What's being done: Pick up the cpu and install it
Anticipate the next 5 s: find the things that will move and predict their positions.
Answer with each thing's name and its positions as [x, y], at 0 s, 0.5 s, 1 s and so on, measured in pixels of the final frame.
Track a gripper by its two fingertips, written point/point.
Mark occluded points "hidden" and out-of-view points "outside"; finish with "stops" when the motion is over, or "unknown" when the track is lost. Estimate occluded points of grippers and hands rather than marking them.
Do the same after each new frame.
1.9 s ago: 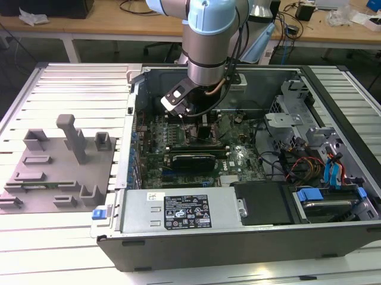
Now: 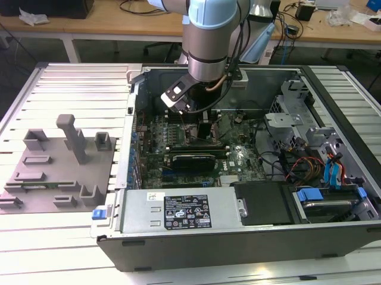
gripper: [201, 140]/[200, 125] [201, 138]/[200, 127] [200, 134]/[200, 131] [200, 133]/[200, 133] [201, 134]/[201, 133] [201, 134]/[201, 134] [201, 134]/[201, 134] [201, 134]/[201, 134] [201, 132]/[201, 132] [201, 129]/[201, 129] [202, 126]/[202, 126]

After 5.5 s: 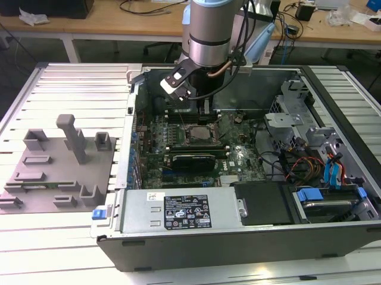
gripper: [202, 125]/[202, 124] [202, 125]/[202, 124] [202, 124]/[202, 124] [202, 124]/[202, 124] [202, 124]/[202, 124] [202, 119]/[202, 119] [203, 113]/[203, 113] [203, 113]/[203, 113] [208, 113]/[208, 113] [216, 113]/[216, 112] [225, 112]/[225, 112]

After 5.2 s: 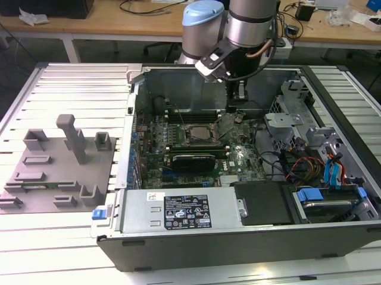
metal CPU retention bracket: [225, 126] [225, 126] [225, 126] [225, 126] [225, 126] [225, 126] [225, 126] [225, 126] [225, 126] [210, 131] [201, 134]
gripper: [228, 112]/[228, 112] [238, 112]/[238, 112] [243, 113]/[243, 113] [242, 117]/[242, 117] [240, 121]/[240, 121] [240, 123]/[240, 123] [240, 123]/[240, 123] [238, 123]/[238, 123] [237, 123]/[237, 123] [233, 123]/[233, 123] [229, 123]/[229, 123]

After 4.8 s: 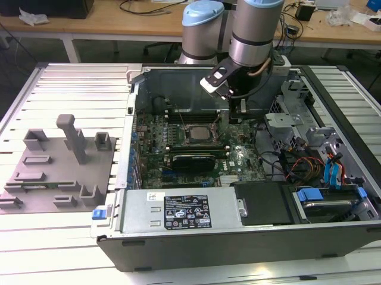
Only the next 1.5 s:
gripper: [231, 123]/[231, 123] [223, 123]/[223, 123] [218, 123]/[218, 123] [216, 123]/[215, 123]

